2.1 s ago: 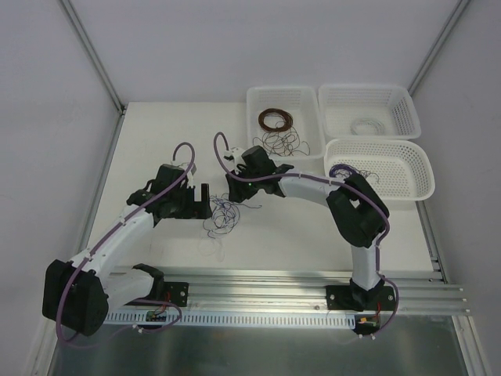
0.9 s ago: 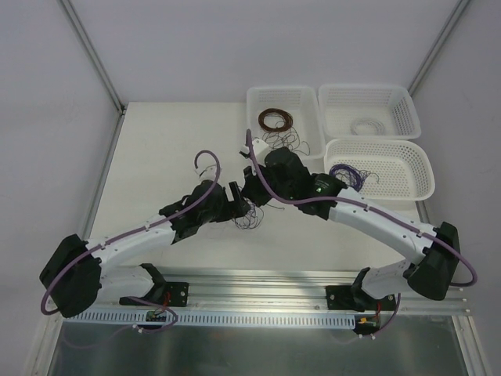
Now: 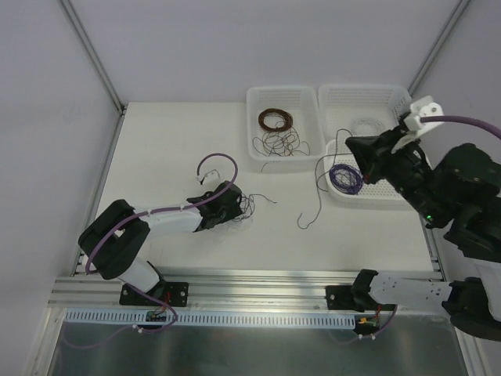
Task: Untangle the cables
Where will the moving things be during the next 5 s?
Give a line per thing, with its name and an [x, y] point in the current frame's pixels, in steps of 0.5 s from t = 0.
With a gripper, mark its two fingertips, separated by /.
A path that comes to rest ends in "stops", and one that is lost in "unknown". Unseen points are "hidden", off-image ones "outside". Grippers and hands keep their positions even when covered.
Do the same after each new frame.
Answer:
thin purple cable: [323, 179] [369, 154] [380, 164] [384, 177] stops
thin purple cable: [247, 206] [243, 207] [243, 207] [243, 207] [243, 207] [243, 207] [243, 207] [242, 207] [242, 197] [245, 196] [248, 206]
robot's left gripper: [227, 213]/[238, 208] [216, 203]/[239, 197] [212, 205]/[238, 201] [208, 210]/[235, 207] [209, 215]/[235, 212] [205, 221]/[232, 216] [203, 221]/[230, 216] [203, 221]/[229, 216] [203, 221]/[230, 216] [204, 216]/[230, 211] [218, 207]/[242, 203]
robot's right gripper: [347, 138]/[347, 138] [389, 128]/[389, 128] [410, 128]/[410, 128] [368, 146]/[394, 153] [290, 191]/[309, 185] [256, 196]/[271, 191] [241, 193]/[251, 194] [242, 197]/[242, 197] [241, 175]/[241, 175] [247, 179]/[247, 179] [253, 190]/[253, 190]

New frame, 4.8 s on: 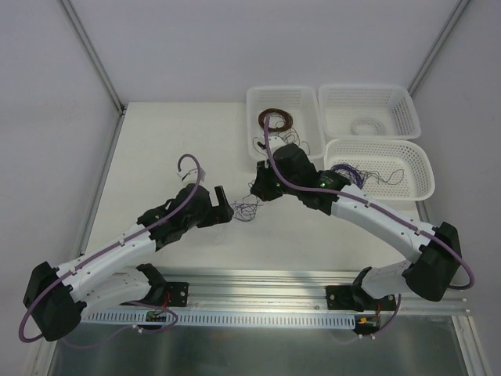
thin purple cable: [248, 205] [248, 206] [270, 184] [291, 162] [304, 150] [365, 149] [372, 147] [375, 156] [376, 177] stops
thin purple cable: [245, 211] [246, 211] [240, 214] [235, 216] [230, 218] [229, 225] [232, 224] stops
thin white cable: [233, 222] [234, 222] [226, 225] [219, 229] [216, 230] [217, 230] [219, 228] stops
thin white cable: [222, 231] [222, 231] [216, 234] [211, 236] stops
thin white cable: [241, 217] [242, 217] [236, 218] [231, 219] [228, 219] [229, 217] [231, 214] stops
robot's left gripper: [207, 215]/[233, 211] [236, 200]/[257, 196] [240, 210]/[256, 206] [228, 211]/[245, 206] [215, 215]/[235, 209] [211, 212]/[236, 212] [205, 205]/[230, 210] [197, 213]/[223, 215] [197, 221]/[223, 221] [197, 225]/[223, 222] [198, 227]/[223, 222]
robot's right gripper: [252, 190]/[252, 190] [252, 192]/[252, 192] [269, 173]/[269, 173] [346, 138]/[346, 138] [378, 125]/[378, 125] [383, 117]/[383, 117] [386, 109]/[386, 109] [407, 113]/[407, 113] [377, 161]/[389, 166] [329, 169]/[355, 171] [344, 174]/[369, 179]

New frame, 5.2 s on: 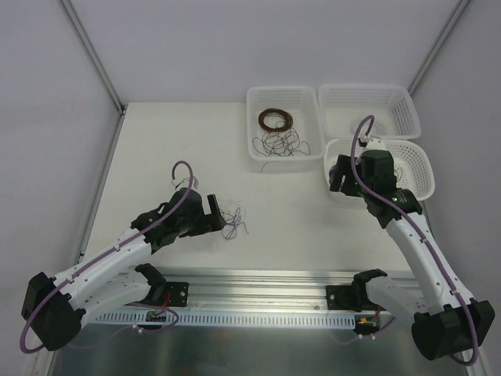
thin purple cable: [233, 223] [233, 223] [233, 223] [235, 223] [239, 219] [270, 200] [312, 180] [364, 160] [349, 153] [331, 148] [311, 163]
thin white cable: [220, 227] [220, 227] [220, 227] [220, 227] [220, 227] [218, 224] [216, 221] [214, 218] stops
thin white cable: [210, 237] [210, 237] [210, 237] [210, 237] [210, 237] [209, 234] [208, 232] [204, 229] stops
robot's left gripper: [199, 227]/[224, 222] [207, 226]/[229, 220] [215, 225]/[230, 221] [216, 224]/[231, 220] [213, 224]/[228, 219] [208, 222]/[221, 216] [204, 222]/[217, 216] [195, 220]/[207, 213] [190, 217]/[207, 208] [194, 210]/[217, 203] [230, 199]/[250, 209]
robot's right gripper: [331, 179]/[352, 182] [261, 209]/[273, 206] [234, 227]/[242, 225] [236, 229]/[238, 228] [250, 222]/[250, 222] [310, 183]/[310, 183] [378, 152]/[378, 152] [423, 137]/[423, 137] [393, 122]/[393, 122] [372, 122]/[372, 122] [344, 142]/[344, 142]

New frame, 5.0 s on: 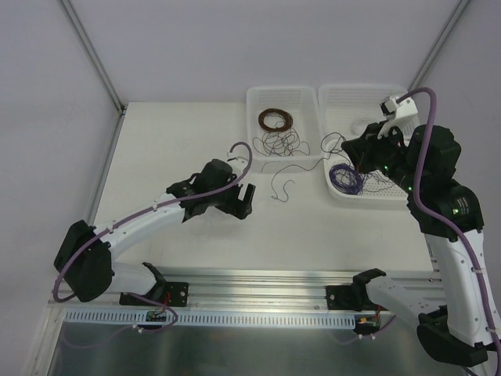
thin purple cable: [310, 164] [310, 174] [311, 178] [322, 172] [405, 171] [388, 141] [391, 130] [389, 158] [381, 175] stops
thin white cable: [229, 208] [228, 208] [227, 208] [223, 208] [219, 205] stops
robot's left gripper: [231, 200]/[251, 210] [232, 204]/[250, 203] [236, 201]/[241, 199] [209, 195]/[210, 195] [196, 201]/[197, 201] [193, 193]/[218, 187] [185, 192]/[213, 190] [162, 201]/[192, 202] [155, 204]/[185, 202] [157, 205]/[187, 204] [172, 212]/[199, 208]
robot's right gripper: [344, 143]/[344, 143] [341, 157]/[341, 157] [342, 165]/[342, 165] [377, 156]/[377, 156] [428, 142]/[428, 142] [414, 113]/[414, 113] [410, 86]/[410, 86] [414, 111]/[414, 111] [390, 160]/[390, 160] [356, 157]/[378, 167] [280, 180]/[300, 176]

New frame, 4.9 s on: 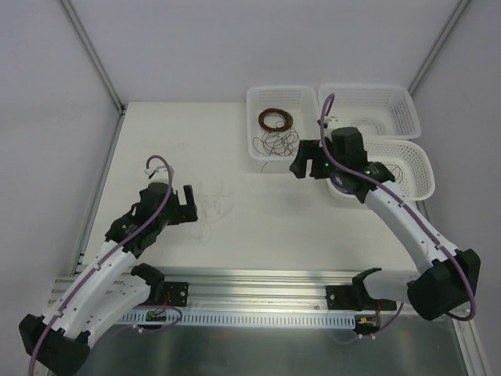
thin white cable: [208, 211] [208, 211] [220, 207] [247, 192] [254, 198] [260, 202] [270, 197] [308, 162] [347, 128] [363, 118] [361, 124]
thin white cable: [200, 223] [200, 223] [207, 224] [224, 224] [229, 225] [234, 225] [235, 225] [239, 225] [243, 225] stops
thin white cable: [219, 205] [219, 205] [228, 206] [249, 208] [255, 212] [261, 216] [265, 218] stops
robot's left gripper: [167, 210]/[195, 207] [199, 210]/[215, 209] [226, 205]/[227, 205] [245, 168]/[246, 168] [256, 176]/[257, 176] [260, 182]/[261, 182] [263, 189]/[264, 190] [234, 187]/[260, 194] [209, 212]/[236, 215] [210, 222]/[236, 221] [213, 225]/[240, 225]
robot's right gripper: [292, 167]/[314, 165] [270, 208]/[289, 202] [277, 208]/[299, 201] [279, 207]/[300, 197] [265, 207]/[282, 194] [263, 200]/[280, 186] [266, 192]/[269, 190] [292, 178]/[292, 178] [367, 108]/[367, 108] [381, 72]/[382, 72] [356, 89]/[378, 97]

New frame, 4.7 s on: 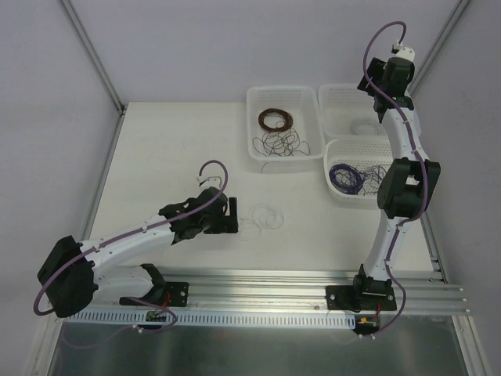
thin white cable: [245, 225] [245, 225] [245, 225] [245, 225] [249, 213] [252, 200] [255, 203] [258, 204] [269, 196] [313, 148] [371, 87]
robot's left gripper: [210, 225]/[237, 225] [215, 225]/[241, 225] [213, 231]/[238, 228] [234, 228]/[249, 228] [248, 216]/[248, 216] [245, 179]/[246, 179] [247, 184]/[247, 184] [248, 186]/[249, 186] [237, 177]/[242, 178] [217, 177]/[246, 179] [212, 206]/[240, 209]
robot's right gripper: [365, 80]/[382, 86] [340, 98]/[364, 105] [293, 183]/[314, 184] [288, 214]/[309, 213] [290, 213]/[312, 212] [287, 215]/[307, 209] [283, 192]/[301, 183] [266, 189]/[274, 187] [285, 178]/[285, 178] [329, 111]/[329, 111] [401, 32]/[401, 32]

